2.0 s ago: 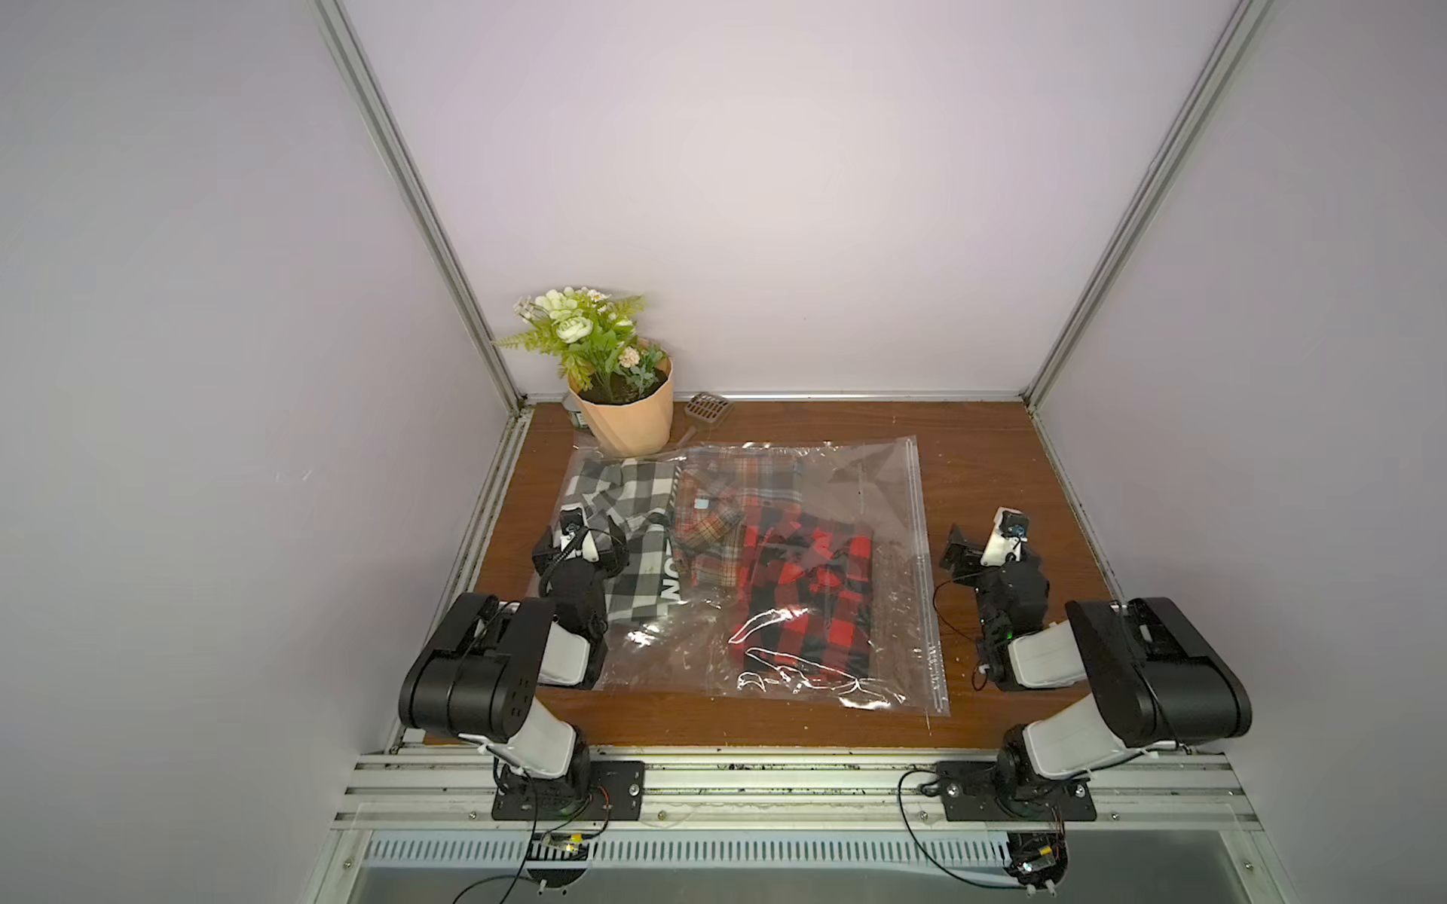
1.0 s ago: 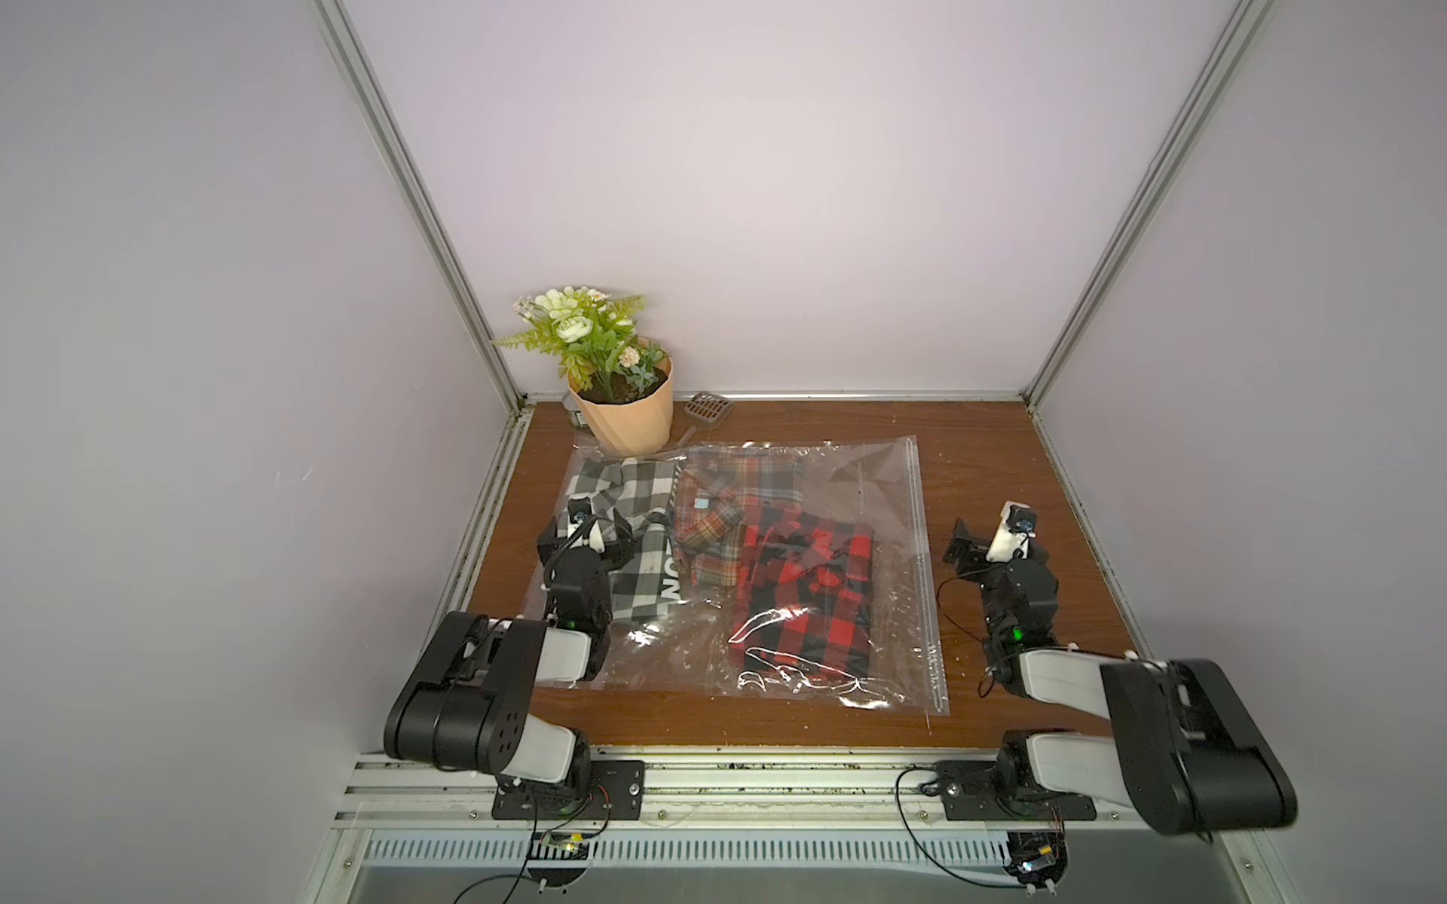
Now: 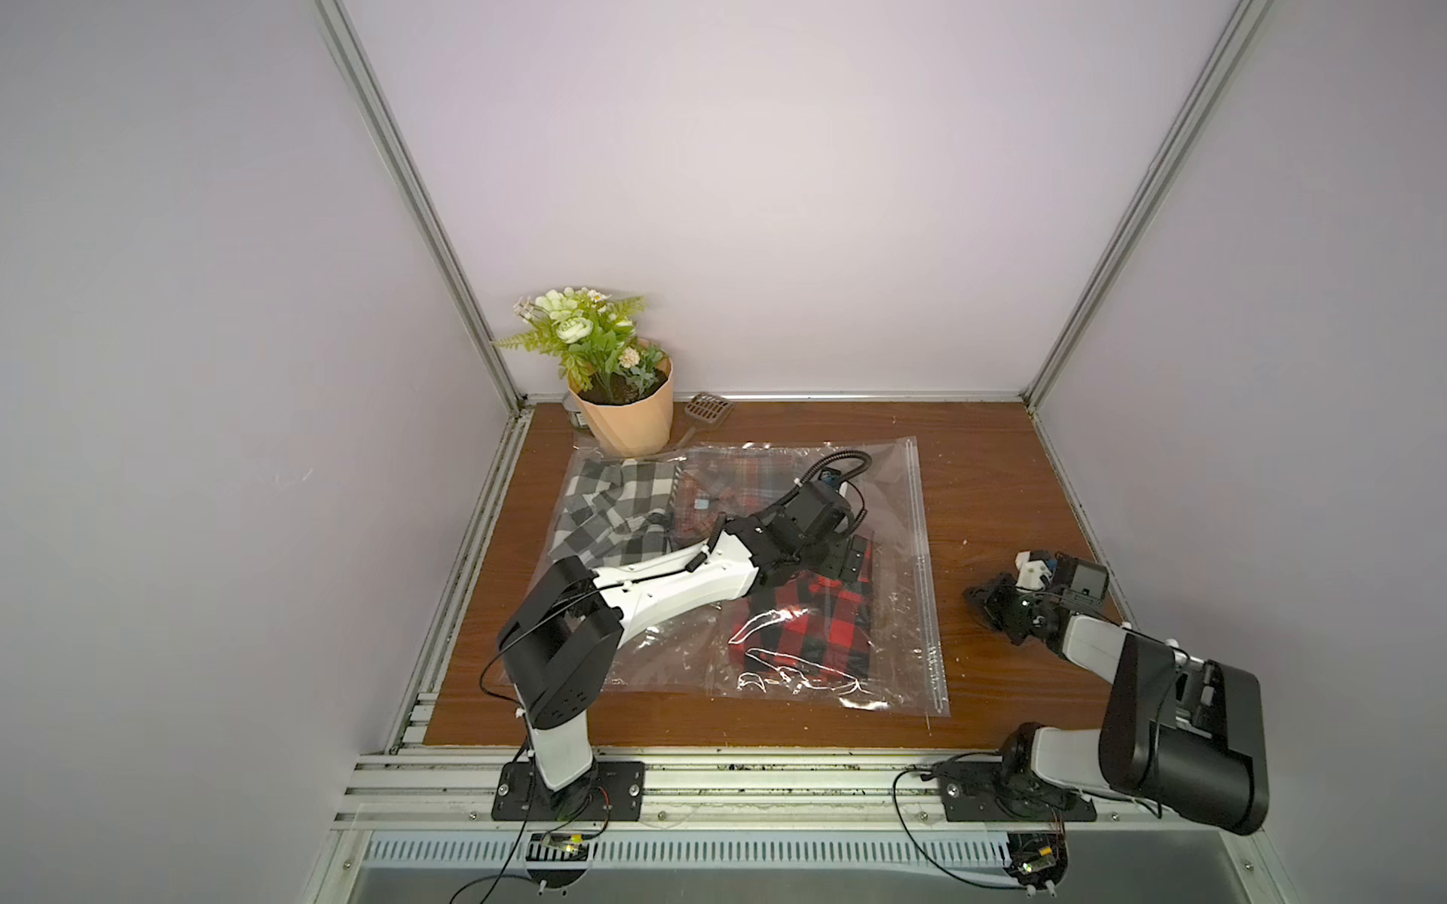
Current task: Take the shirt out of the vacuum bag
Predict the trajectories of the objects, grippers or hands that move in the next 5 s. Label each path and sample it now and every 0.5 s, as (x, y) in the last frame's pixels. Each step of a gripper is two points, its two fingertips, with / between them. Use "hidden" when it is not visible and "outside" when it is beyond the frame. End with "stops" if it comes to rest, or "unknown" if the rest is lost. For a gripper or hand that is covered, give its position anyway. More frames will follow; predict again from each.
left gripper: (852, 579)/(866, 549) (884, 590)/(895, 558) (899, 612)/(911, 583) (914, 633)/(927, 607) (925, 647)/(939, 623) (931, 648)/(945, 627) (934, 647)/(948, 626) (936, 650)/(949, 630) (933, 654)/(946, 638) stops
right gripper: (965, 594)/(988, 583) (936, 606)/(941, 590) (940, 608)/(948, 594) (945, 611)/(956, 599) (962, 608)/(977, 598) (1000, 598)/(1015, 589) (1013, 593)/(1029, 584) stops

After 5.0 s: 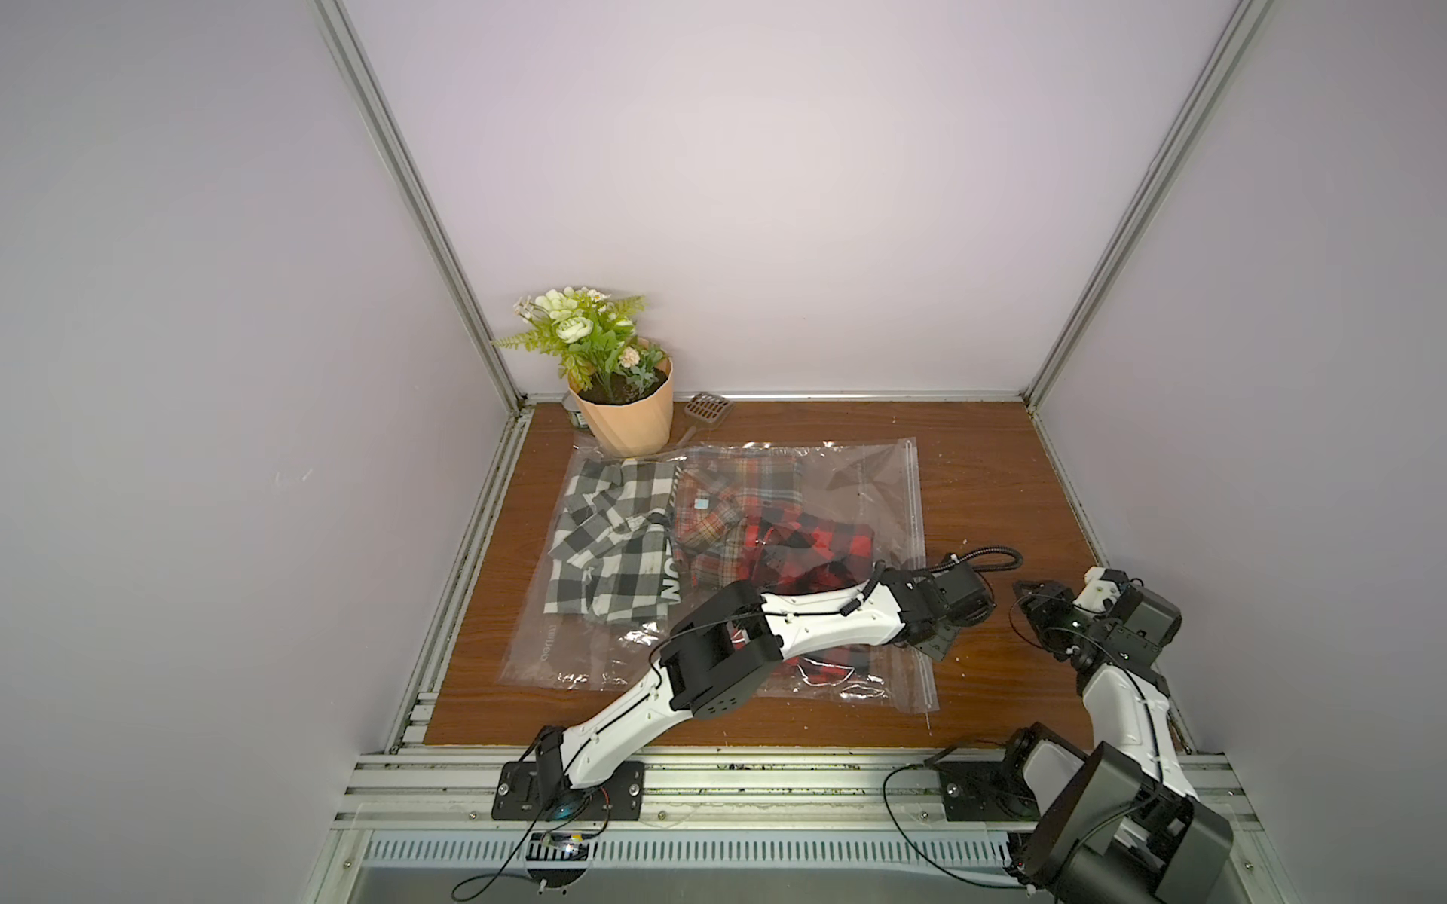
left gripper: (927, 655)/(938, 646) (904, 649)/(913, 642) (895, 633)/(908, 620) (889, 642)/(902, 626) (887, 642)/(900, 625) (868, 640)/(881, 619) (868, 639)/(882, 618) (879, 634)/(895, 614) (918, 617)/(937, 596) (931, 621)/(949, 600) (924, 629)/(940, 610)
right gripper: (1015, 590)/(1031, 581) (961, 597)/(977, 590) (921, 626)/(934, 617) (927, 630)/(938, 621) (928, 628)/(940, 619) (941, 629)/(954, 620) (931, 631)/(944, 622) stops

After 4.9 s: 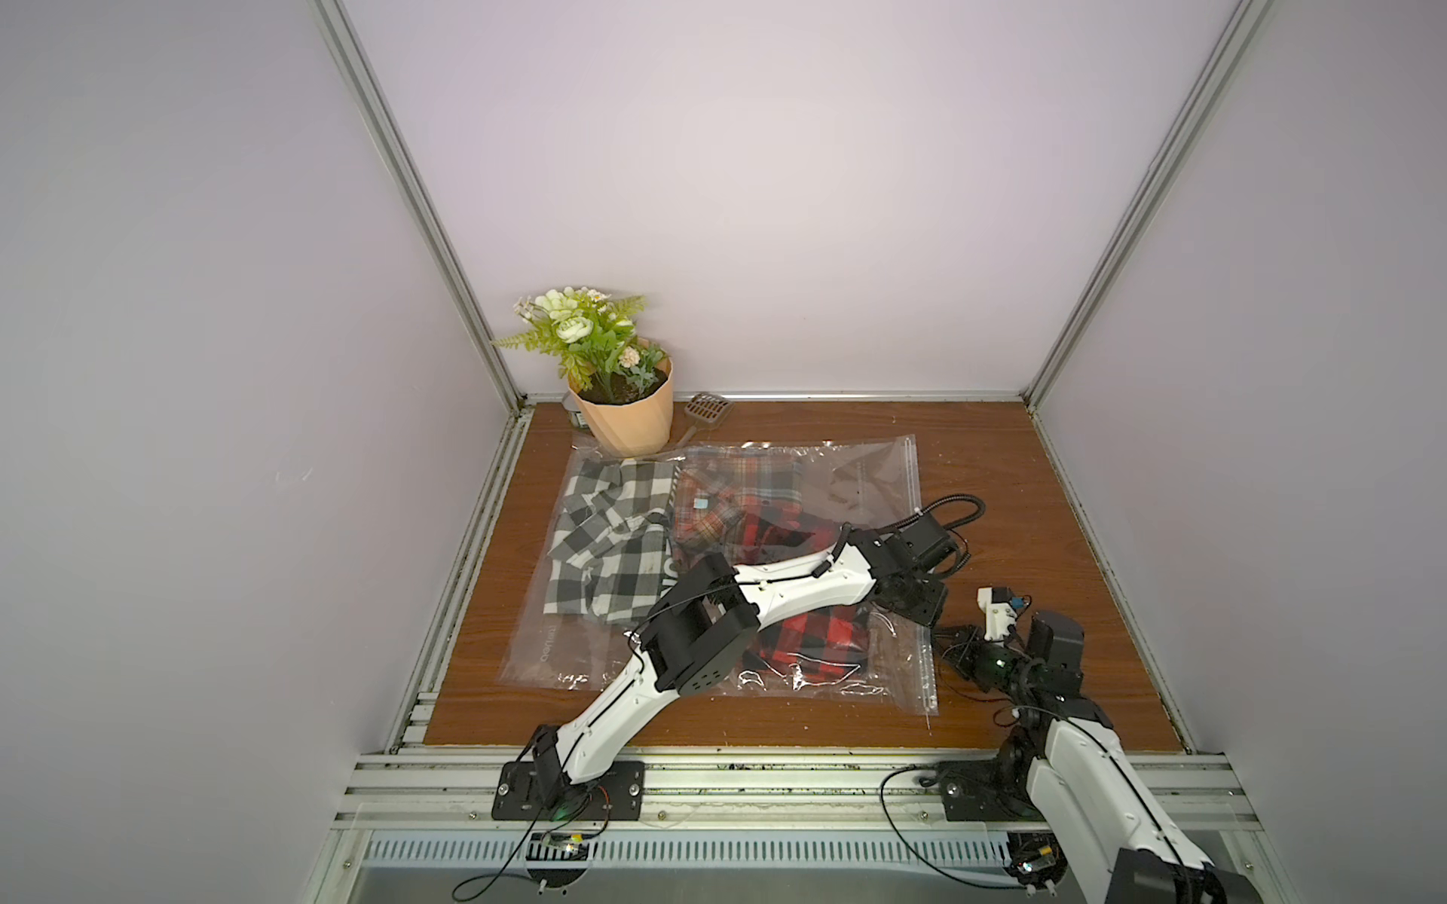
left gripper: (925, 628)/(941, 608) (923, 633)/(937, 616) (924, 638)/(937, 623) (921, 637)/(934, 623) (909, 633)/(925, 615) (911, 626)/(929, 603) (919, 632)/(933, 615) (915, 640)/(927, 628) (910, 642)/(917, 634) (902, 642)/(909, 635) (893, 642)/(900, 635)

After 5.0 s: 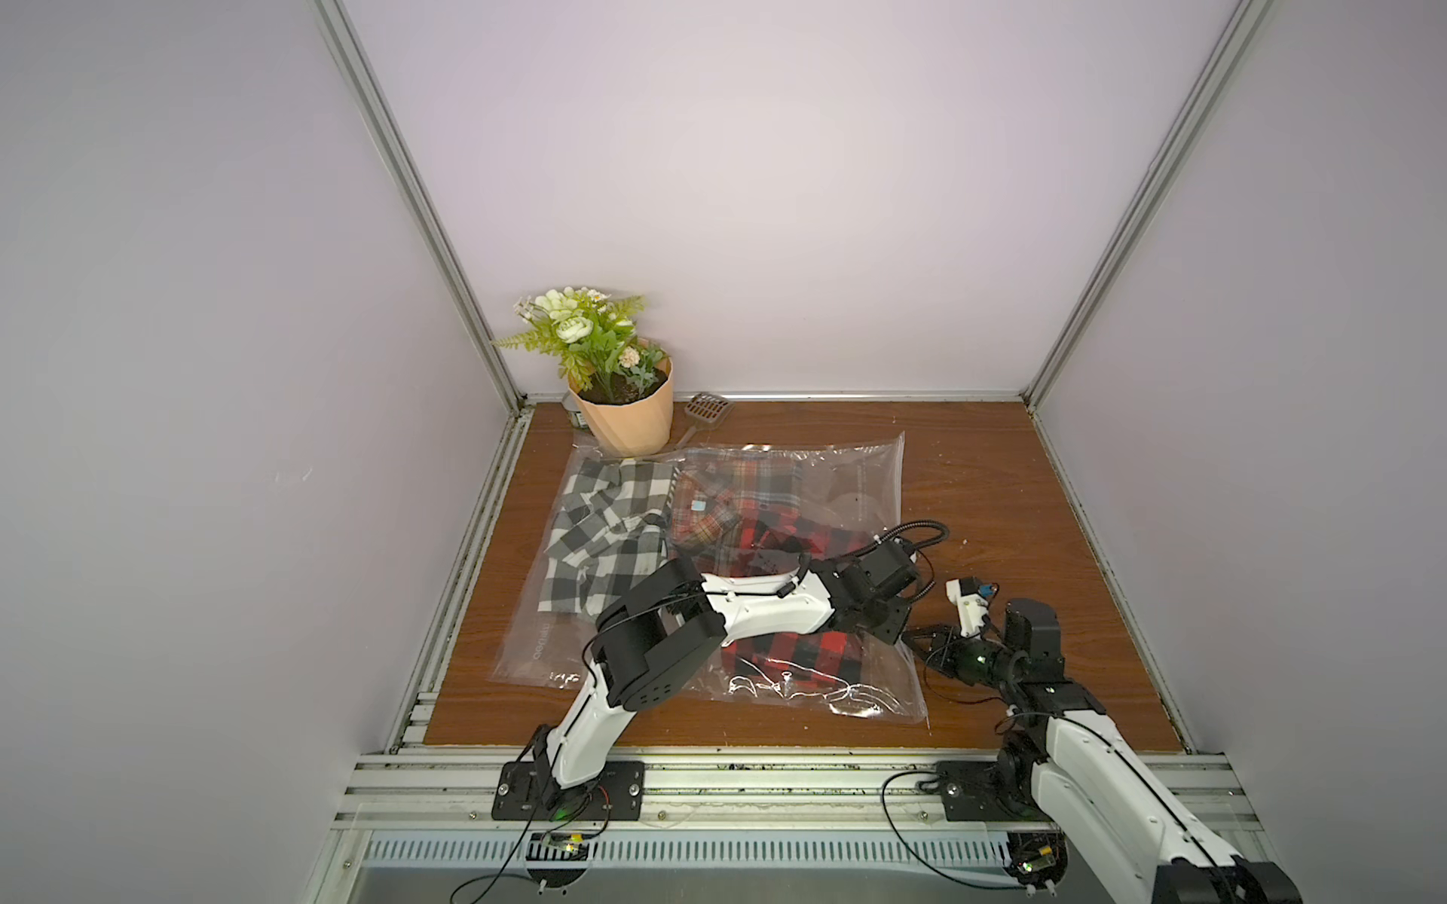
left gripper: (893, 642)/(900, 635) (886, 644)/(893, 637) (879, 649)/(886, 642) (890, 644)/(897, 637) (895, 644)/(901, 637) (880, 641)/(886, 634) (866, 634)/(873, 628) (855, 622)/(861, 615) stops
right gripper: (902, 637)/(911, 631) (902, 637)/(911, 631) (904, 637)/(911, 631) (907, 635)/(914, 628) (910, 635)/(917, 628) (916, 632)/(922, 625) (921, 628)/(925, 621) (922, 621)/(927, 616) (922, 616)/(927, 611) (921, 597)/(932, 590) (912, 569)/(927, 560)

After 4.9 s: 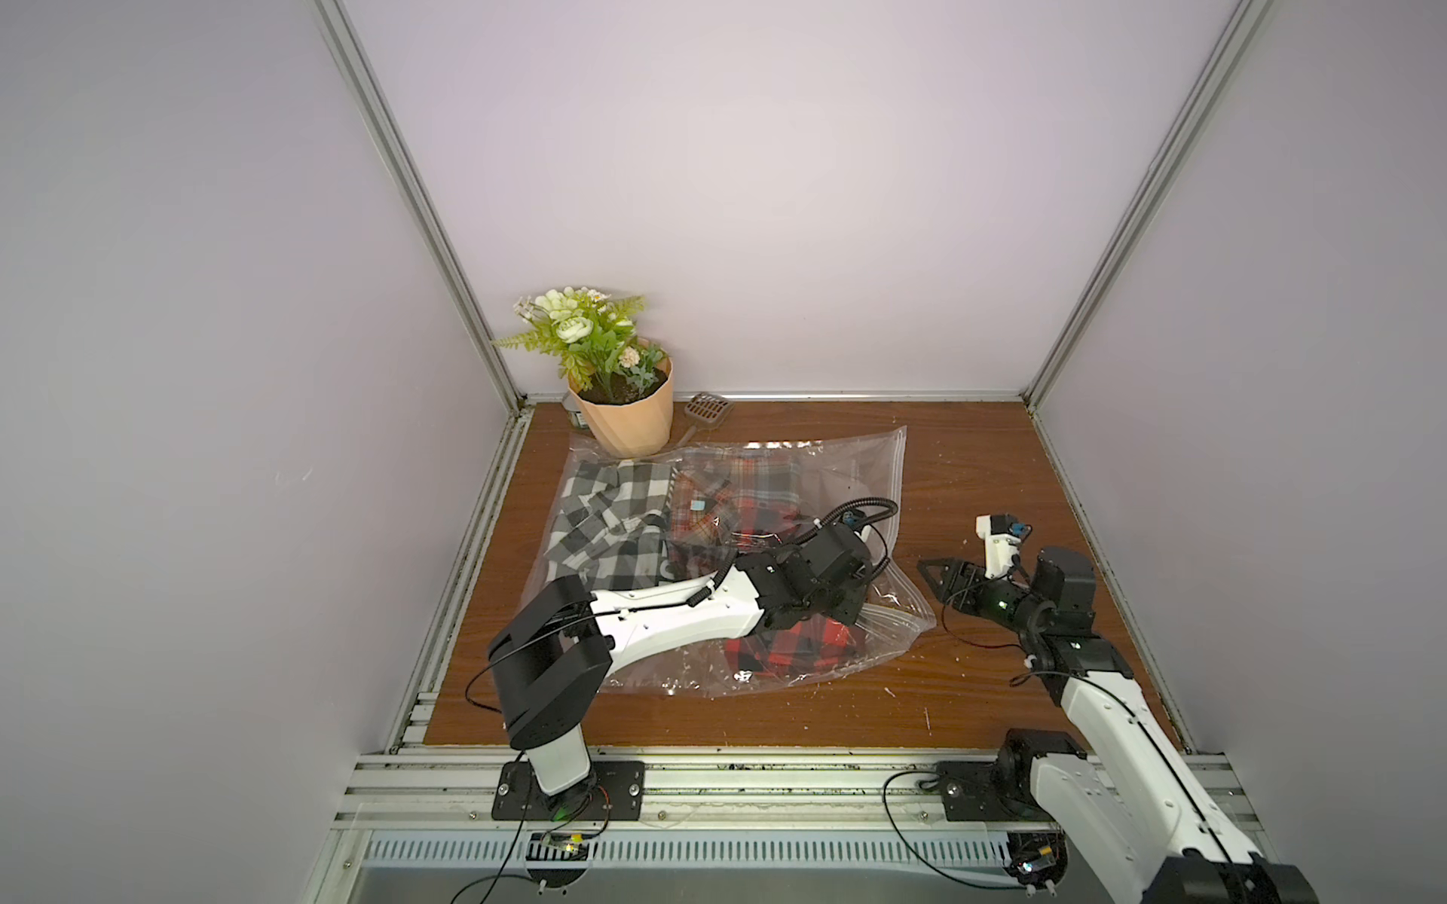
left gripper: (850, 624)/(857, 617) (850, 624)/(857, 617) (838, 615)/(845, 608) (825, 606)/(831, 599) (812, 599)/(819, 592) stops
right gripper: (918, 567)/(934, 560) (888, 576)/(898, 560) (895, 572)/(902, 559) (904, 567)/(910, 557) (912, 562)/(916, 555) (913, 558)/(920, 551) (877, 531)/(893, 520) (877, 528)/(892, 518) (875, 533)/(888, 523) stops

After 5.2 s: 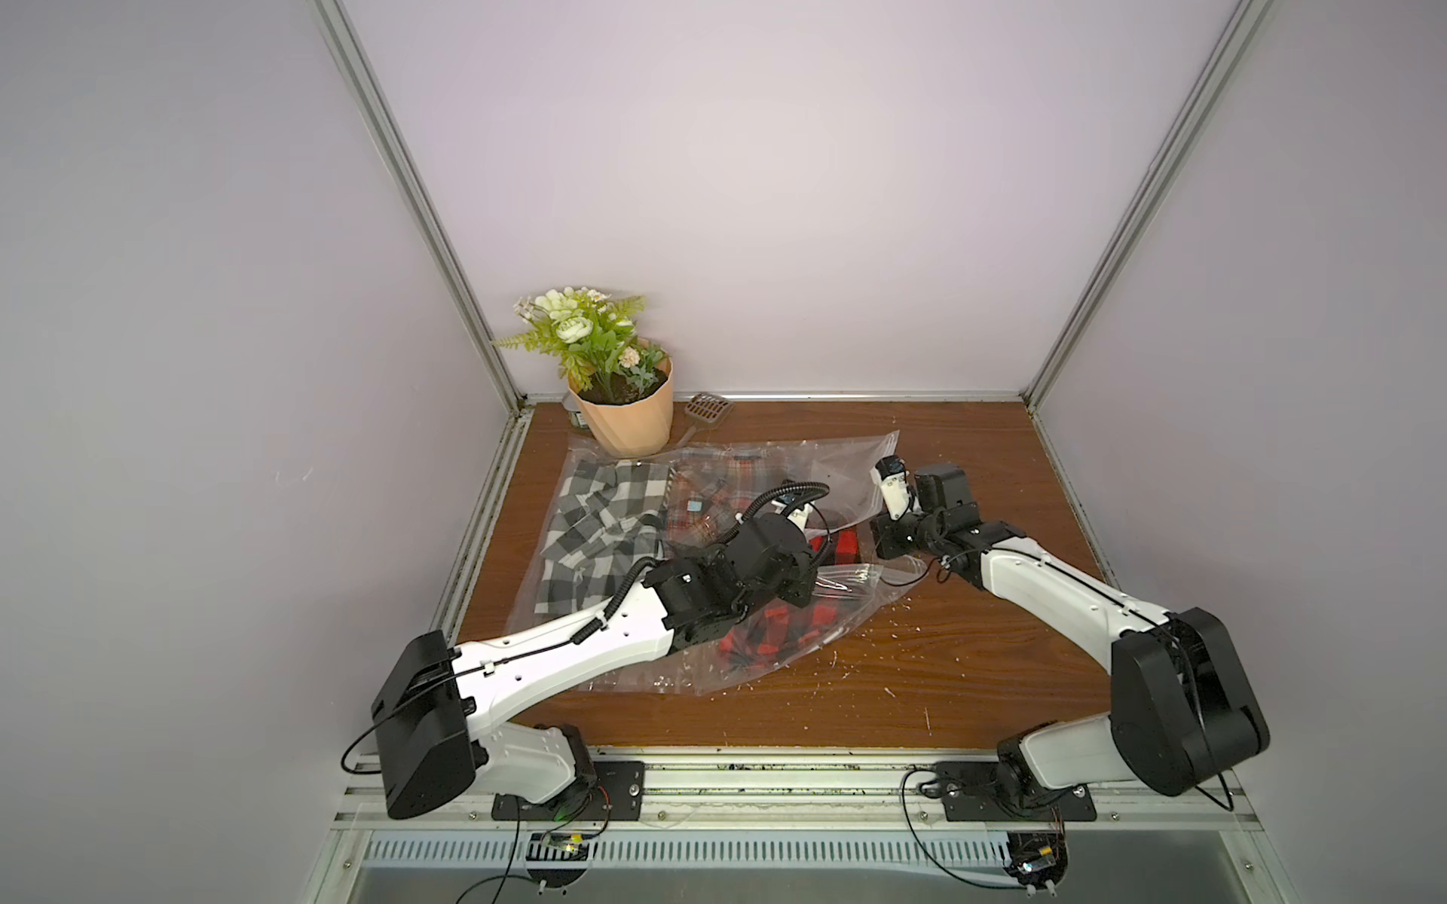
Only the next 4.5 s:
left gripper: (803, 601)/(809, 594) (785, 597)/(791, 590) (762, 581)/(769, 574) (752, 578)/(758, 571) (744, 576)/(751, 570) (789, 592)/(796, 585) (818, 601)/(825, 594) (821, 619)/(828, 612) stops
right gripper: (868, 538)/(875, 529) (902, 533)/(907, 527) (913, 536)/(918, 531) (912, 537)/(917, 532) (913, 538)/(918, 533) (938, 515)/(956, 506) (909, 547)/(929, 538) (879, 590)/(893, 570) (852, 594)/(866, 576) (846, 597)/(857, 581)

